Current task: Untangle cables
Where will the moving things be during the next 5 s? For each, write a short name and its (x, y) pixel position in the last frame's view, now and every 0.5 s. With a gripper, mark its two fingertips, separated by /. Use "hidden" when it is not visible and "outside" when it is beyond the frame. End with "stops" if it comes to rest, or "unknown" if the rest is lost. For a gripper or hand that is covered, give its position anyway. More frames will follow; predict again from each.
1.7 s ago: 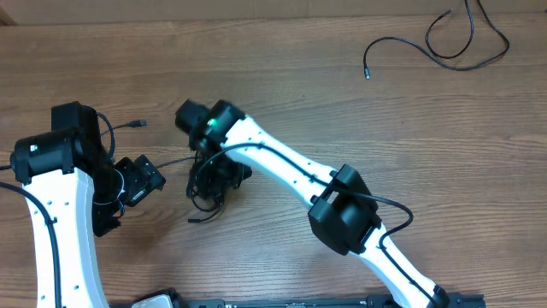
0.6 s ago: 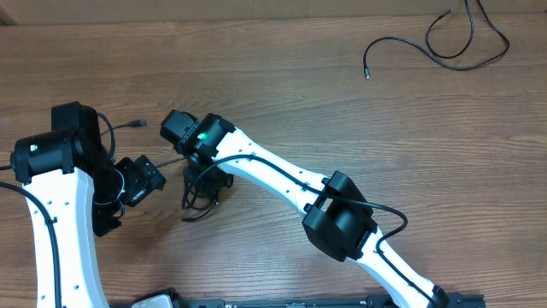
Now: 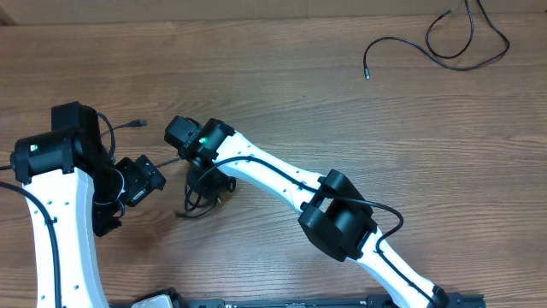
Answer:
coiled black cable: (203, 190) (203, 168) (202, 145) (203, 133) (208, 136) (214, 138) (228, 137) (234, 138) (239, 144) (249, 163) (261, 189)
loose thin black cable: (168, 165) (175, 159) (182, 153) (188, 148) (194, 147) (200, 145) (210, 145) (214, 146) (223, 150) (232, 162) (238, 178)
robot's left gripper: (122, 222)/(161, 188) (130, 217)/(168, 185) (151, 204)/(189, 179) (192, 175)/(218, 164) (188, 149)/(211, 141) (179, 147)/(180, 147) (168, 155)/(168, 154) (196, 147)/(226, 141) (182, 140)/(214, 135) (190, 139)/(224, 142) (154, 152)/(198, 140)
robot's right gripper: (219, 190)/(219, 190) (221, 162)/(221, 162) (212, 133)/(212, 133) (216, 128)/(216, 128) (224, 119)/(224, 119) (230, 119)/(230, 119) (249, 108)/(249, 108) (245, 111)/(245, 111) (245, 111)/(245, 111) (244, 112)/(246, 111) (251, 113)/(276, 108)

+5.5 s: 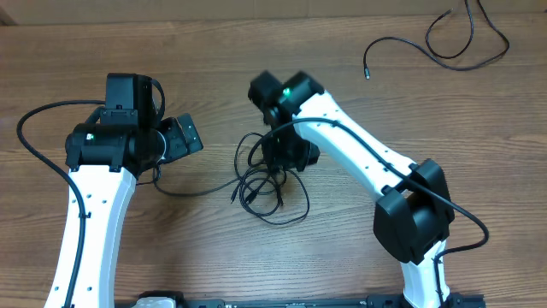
coiled black cable: (261, 189) (261, 189) (261, 189) (261, 189) (255, 188) (233, 143) (235, 134) (249, 183) (251, 202) stops
loose thin black cable: (238, 178) (238, 178) (238, 178) (238, 178) (230, 177) (223, 153) (231, 132) (231, 129) (252, 125) (289, 122) (336, 133)
robot's left gripper: (151, 156)/(194, 137) (152, 156)/(195, 137) (133, 172)/(169, 145) (124, 178)/(158, 148) (127, 181)/(161, 151) (156, 171)/(191, 150) (194, 151)/(226, 141) (209, 145)/(239, 138) (179, 160)/(216, 142) (200, 153)/(232, 140) (200, 160)/(233, 149)
robot's right gripper: (279, 180)/(299, 173) (271, 210)/(290, 198) (258, 221)/(275, 206) (260, 225)/(269, 216) (259, 216)/(259, 216) (224, 127)/(224, 127) (235, 108)/(235, 108) (221, 116)/(221, 116) (293, 81)/(293, 81) (380, 30)/(380, 30) outside

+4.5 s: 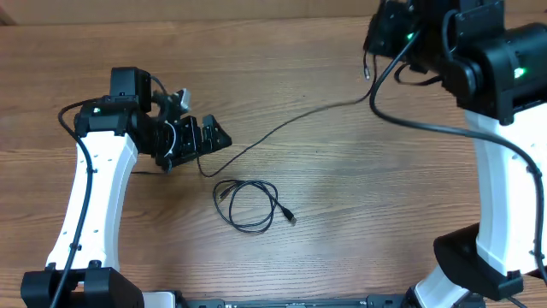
loose thin black cable: (289, 122) (336, 133) (383, 143) (406, 146) (412, 144) (419, 142) stops
robot's right gripper: (380, 30)/(380, 30) outside outside (501, 60)/(517, 72) (366, 94)/(400, 105) (316, 155)/(348, 146) (314, 165)/(342, 154) (321, 168)/(338, 161) (317, 167)/(340, 156) (312, 166)/(343, 153) (306, 162)/(337, 148)

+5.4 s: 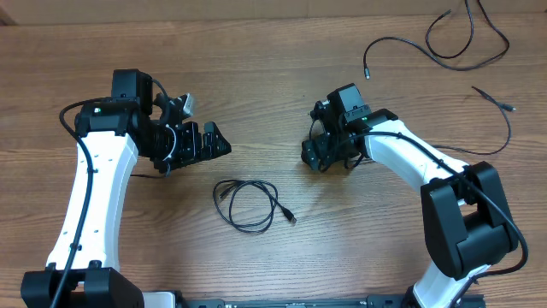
loose thin black cable: (419, 142) (419, 142) (419, 142) (418, 143) (425, 135) (433, 129) (447, 135) (445, 126) stops
robot's right gripper: (307, 162)/(336, 149) (317, 172)/(337, 161) (321, 171)/(341, 158) (328, 166)/(330, 164) (334, 123)/(334, 123) (411, 86)/(411, 86) (454, 86)/(457, 88) (432, 93)/(448, 99) (437, 92)/(472, 108) (463, 92)/(502, 112) (441, 110)/(476, 127)

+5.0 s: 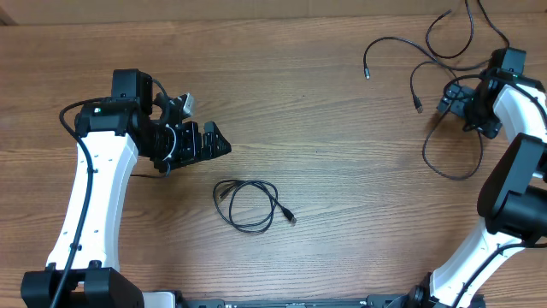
loose thin black cable: (448, 123) (446, 123) (454, 114) (470, 98) (490, 101) (486, 122) (473, 137) (470, 139) stops
robot's right gripper: (440, 109)/(475, 126) (439, 107)/(465, 121) (447, 116)/(447, 117) (481, 79)/(481, 79) (536, 64)/(536, 64) (513, 107)/(513, 107) (479, 114)/(491, 131) (467, 112)/(489, 137) (490, 82)/(507, 97) (503, 100)/(505, 102) (487, 121)/(488, 121)

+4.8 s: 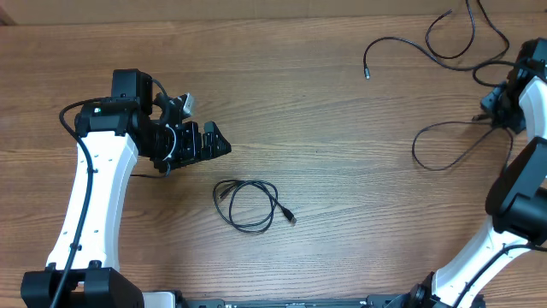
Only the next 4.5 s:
loose thin black cable: (469, 140) (470, 141) (470, 141) (470, 141) (464, 135) (463, 136) (468, 148) (463, 148) (451, 136) (443, 122)
robot's right gripper: (498, 121)/(498, 122) (464, 120)/(464, 120) (505, 87)/(532, 116) (475, 121)/(497, 144) (472, 105)/(472, 105) (477, 115)/(477, 115) (476, 144)/(486, 158) (460, 139)/(472, 156) (434, 115)/(445, 133) (431, 106)/(441, 126)

